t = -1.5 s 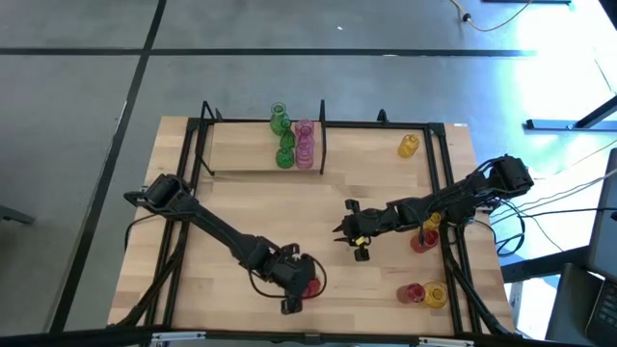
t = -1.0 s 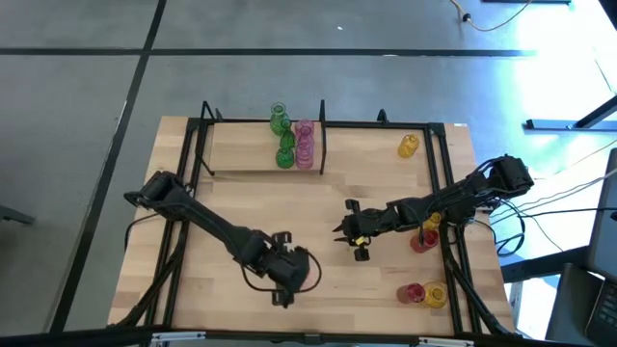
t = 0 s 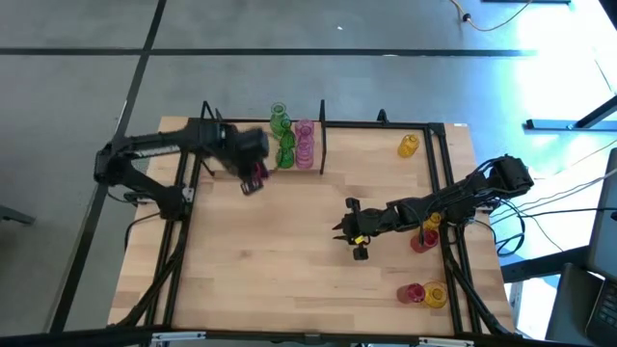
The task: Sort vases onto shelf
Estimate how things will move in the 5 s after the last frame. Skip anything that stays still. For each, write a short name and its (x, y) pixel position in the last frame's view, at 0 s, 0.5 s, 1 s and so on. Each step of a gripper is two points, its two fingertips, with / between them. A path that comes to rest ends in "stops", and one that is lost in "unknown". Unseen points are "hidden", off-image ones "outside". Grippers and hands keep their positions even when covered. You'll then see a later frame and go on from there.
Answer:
round red glass vase: (256, 171) (258, 153) (260, 135) (261, 128) stops
robot's left gripper: (255, 170)/(256, 171) (259, 137)/(259, 137) (259, 127)/(260, 127) (259, 123)/(259, 123) (257, 121)/(260, 124) (258, 121)/(261, 123) (261, 111)/(264, 114) (279, 118)/(281, 123) (300, 190)/(300, 197) (294, 233)/(292, 240) (291, 251)/(288, 258)
robot's right gripper: (334, 237)/(333, 230) (334, 237)/(333, 230) (334, 237)/(333, 230) (334, 237)/(333, 230) (334, 237)/(333, 230) (334, 237)/(333, 230) (334, 237)/(333, 230) (334, 237)/(333, 230) (342, 240)/(341, 233) (385, 259)/(385, 251) (405, 278)/(406, 270)

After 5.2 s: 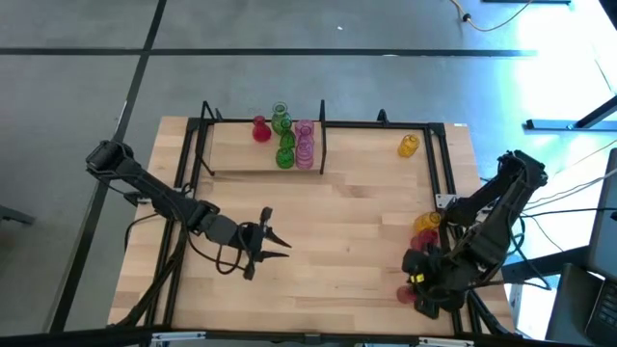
slim red glass vase: (411, 294) (411, 294) (411, 294) (411, 294) (411, 294) (411, 294) (407, 293) (397, 291) (367, 278) (339, 243) (332, 238)
robot's left gripper: (291, 248)/(290, 255) (297, 261)/(295, 268) (297, 269)/(295, 276) (298, 265)/(296, 272) stops
robot's right gripper: (407, 292)/(408, 284) (414, 315)/(414, 307) (431, 302)/(433, 295) (422, 303)/(424, 294) (418, 306)/(419, 297) (418, 302)/(418, 294) (418, 300)/(418, 293) (407, 290)/(407, 289) (374, 266)/(374, 266) (345, 236)/(345, 235) (334, 234)/(334, 234)

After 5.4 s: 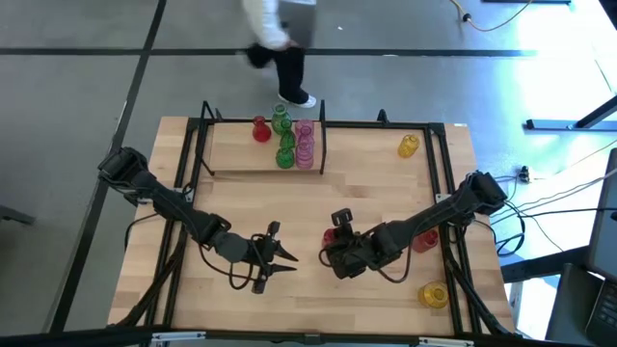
slim red glass vase: (331, 240) (331, 240) (331, 240) (331, 240) (331, 240) (331, 240) (331, 240) (331, 240) (329, 240) (321, 236) (287, 216)
robot's left gripper: (298, 262)/(297, 269) (300, 257)/(299, 264) (314, 237)/(315, 243) (321, 230)/(322, 238) (326, 225)/(328, 240) (337, 228)/(340, 243) (335, 229)/(338, 243) (336, 229)/(338, 242) (335, 230)/(337, 240) (326, 229)/(328, 240) (290, 206)/(295, 217)
robot's right gripper: (334, 241)/(332, 234) (353, 256)/(351, 245) (368, 262)/(368, 251) (365, 256)/(365, 245) stops

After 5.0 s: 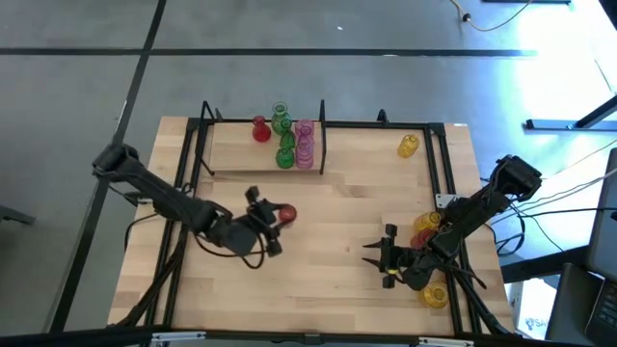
slim red glass vase: (287, 216) (256, 179) (259, 165) (261, 155) (263, 146) stops
robot's left gripper: (290, 206)/(295, 217) (256, 168)/(265, 175) (256, 154)/(264, 160) (264, 140)/(273, 146) (263, 135)/(271, 140) (259, 130)/(267, 135) (259, 127)/(267, 131) (260, 127)/(268, 131) (259, 125)/(270, 131) (257, 119)/(267, 126) (283, 167)/(286, 180)

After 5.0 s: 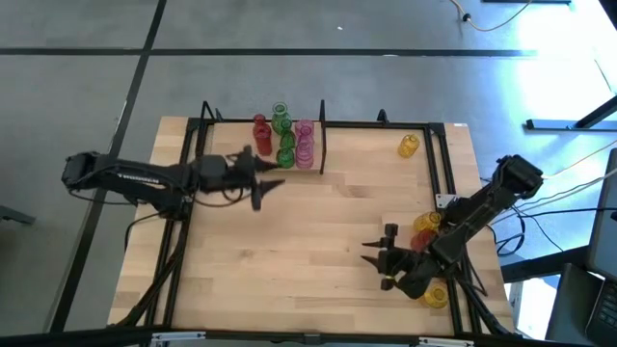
wide red glass vase: (424, 241) hidden (424, 241) (424, 241) (424, 241) (424, 241) (422, 242) (407, 246) (378, 249) (351, 239) (340, 232)
robot's left gripper: (283, 167)/(286, 180) (296, 196)/(297, 211) stops
robot's right gripper: (362, 256)/(363, 245) (391, 249)/(393, 238) (425, 242)/(428, 232) (433, 238)/(439, 229) (431, 240)/(441, 227) (428, 241)/(435, 230) (424, 240)/(427, 235) (411, 248)/(414, 242) (387, 250)/(388, 243) (355, 242)/(356, 235) (341, 231)/(341, 224)

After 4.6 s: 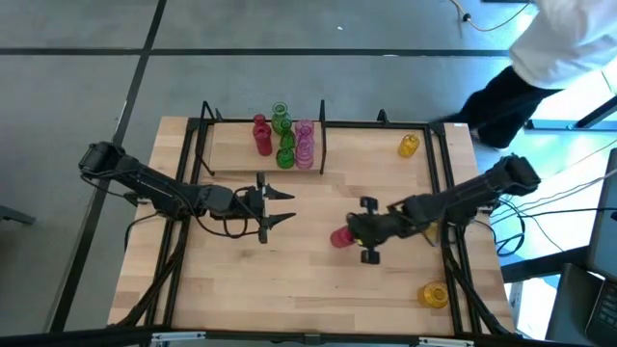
wide red glass vase: (345, 236) (338, 231) (336, 230) (336, 231) (336, 231) (336, 231) (336, 231) (336, 231) (336, 231) (335, 231) (323, 232)
robot's left gripper: (295, 198)/(296, 213) (295, 198)/(296, 214) (295, 198)/(296, 214) (295, 198)/(296, 214) (298, 201)/(299, 216) (320, 209)/(321, 223) (337, 217)/(339, 231) (339, 219)/(341, 232) (339, 220)/(341, 231) (339, 223)/(340, 230) (326, 225)/(328, 232)
robot's right gripper: (351, 237)/(351, 231) (341, 229)/(341, 223) (339, 231)/(339, 223) (335, 235)/(335, 221) (347, 239)/(345, 223) (362, 248)/(362, 234) (364, 245)/(365, 232) stops

